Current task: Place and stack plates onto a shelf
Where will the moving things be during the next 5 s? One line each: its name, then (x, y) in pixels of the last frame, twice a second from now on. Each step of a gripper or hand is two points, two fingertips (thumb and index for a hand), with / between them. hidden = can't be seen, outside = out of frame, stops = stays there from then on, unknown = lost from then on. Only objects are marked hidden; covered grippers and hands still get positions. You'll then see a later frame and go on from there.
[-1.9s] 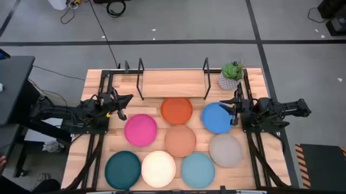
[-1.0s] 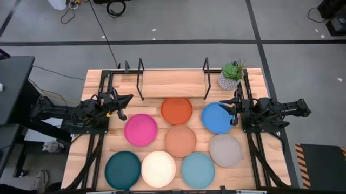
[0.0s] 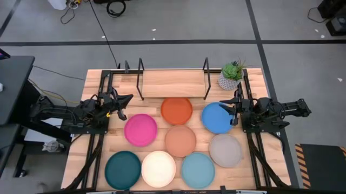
robot's left gripper: (133, 95)/(134, 95) (133, 95)/(134, 95) (133, 95)/(134, 95) (133, 95)/(134, 95) (133, 95)/(134, 95) (133, 95)/(134, 95) (133, 95)/(134, 95) (133, 94)/(134, 94) (137, 107)/(137, 107) (142, 100)/(143, 105) (143, 103)/(144, 110)
robot's right gripper: (219, 104)/(220, 102) (219, 104)/(220, 102) (219, 104)/(220, 102) (219, 104)/(220, 102) (219, 104)/(220, 102) (219, 104)/(220, 102) (224, 99)/(224, 97) (218, 103)/(218, 101) (208, 110)/(208, 107) (197, 116)/(197, 113) (193, 122)/(192, 117)

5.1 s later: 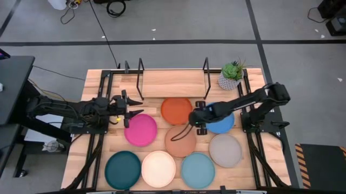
bright blue plate: (218, 117) (218, 117) (216, 113) (209, 111) (199, 101) (189, 91) (187, 87) (188, 84) stops
robot's left gripper: (143, 103)/(144, 110) (143, 103)/(144, 110) (143, 103)/(144, 110) (143, 103)/(144, 110) (145, 104)/(146, 111) (147, 107)/(148, 113) (147, 109)/(148, 115) (151, 112)/(152, 118) (159, 115)/(159, 122) (165, 116)/(165, 122) (166, 117)/(165, 121)
robot's right gripper: (196, 122)/(195, 117) (204, 126)/(206, 121) (207, 128)/(208, 126) (209, 128)/(209, 128) (199, 122)/(199, 121) (192, 105)/(192, 105) (194, 97)/(193, 96) (192, 96)/(192, 94) (190, 111)/(190, 109) (192, 114)/(192, 112) (194, 112)/(194, 110)

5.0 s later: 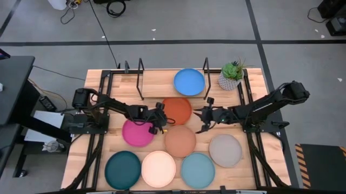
red-orange plate: (176, 110) (170, 109) (174, 117) (181, 105) (187, 90) (189, 83) stops
robot's left gripper: (166, 117)/(165, 121) (168, 121)/(168, 122) (171, 128)/(171, 129) (178, 118)/(178, 119) (184, 102)/(184, 103) (187, 95)/(186, 96) (188, 91)/(187, 96) (180, 106)/(179, 111) (156, 125)/(159, 129) (152, 128)/(156, 132) (152, 130)/(153, 132)
robot's right gripper: (194, 112)/(194, 110) (197, 114)/(198, 112) (198, 111)/(198, 109) (204, 103)/(205, 102) (206, 106)/(207, 104) (206, 108)/(207, 106) (206, 110)/(207, 108) (206, 108)/(207, 106) (202, 106)/(203, 104) (200, 102)/(200, 100) (199, 102)/(199, 100)

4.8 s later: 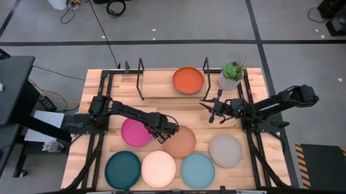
magenta plate: (137, 131) (150, 121) (162, 111) (176, 89) (185, 82) (190, 80) stops
robot's left gripper: (151, 129)/(154, 132) (152, 134)/(152, 134) (165, 126)/(165, 127) (174, 105)/(174, 106) (182, 89)/(182, 89) (182, 92)/(182, 92) (183, 88)/(182, 92) (180, 118)/(180, 122) (173, 122)/(174, 126) (174, 124)/(174, 128) (174, 126)/(174, 126)
robot's right gripper: (199, 102)/(200, 100) (199, 103)/(199, 101) (199, 105)/(199, 103) (199, 117)/(199, 115) (200, 122)/(201, 120) (201, 122)/(201, 120) (201, 121)/(201, 119) (201, 117)/(202, 115) (200, 113)/(200, 111) stops

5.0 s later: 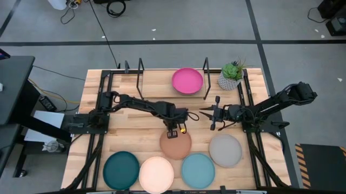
tan plate: (176, 143) (169, 124) (162, 105) (157, 87) (157, 82) stops
human hand: outside outside outside (141, 188)/(137, 179) (141, 183)/(138, 172) (143, 179)/(140, 168) outside outside outside outside outside
robot's left gripper: (174, 126)/(174, 126) (170, 110)/(170, 110) (161, 89)/(161, 89) (156, 72)/(156, 72) (157, 67)/(157, 68) (158, 65)/(158, 67) (159, 78)/(159, 81) (176, 106)/(175, 109) (177, 121)/(176, 123) (178, 121)/(177, 123) (171, 117)/(170, 119)
robot's right gripper: (199, 111)/(199, 109) (199, 112)/(199, 110) (199, 113)/(199, 111) (199, 113)/(200, 111) (199, 112)/(199, 110) (199, 112)/(199, 110) (199, 112)/(199, 110) (199, 111)/(199, 109) (203, 123)/(203, 121) (214, 135)/(213, 129) (217, 138)/(216, 134)

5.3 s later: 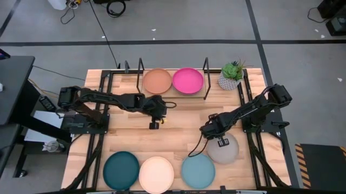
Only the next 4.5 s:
gray plate: (223, 148) (204, 127) (194, 115) (193, 114) (193, 115) (193, 116) (193, 117) (185, 106) (166, 87) (157, 81)
robot's left gripper: (166, 115)/(166, 117) (170, 115)/(170, 121) (174, 104)/(176, 111) (177, 110)/(173, 116) (182, 115)/(177, 118) (182, 116)/(178, 118) (181, 120)/(180, 120) (178, 115)/(177, 116) (160, 93)/(160, 94) (152, 90)/(152, 91)
robot's right gripper: (216, 132)/(215, 132) (204, 114)/(204, 114) (198, 99)/(198, 99) (200, 101)/(200, 101) (197, 103)/(197, 102) (197, 104)/(197, 104) (198, 105)/(199, 104) (209, 96)/(210, 92) (209, 100)/(210, 96) (207, 106)/(208, 102)

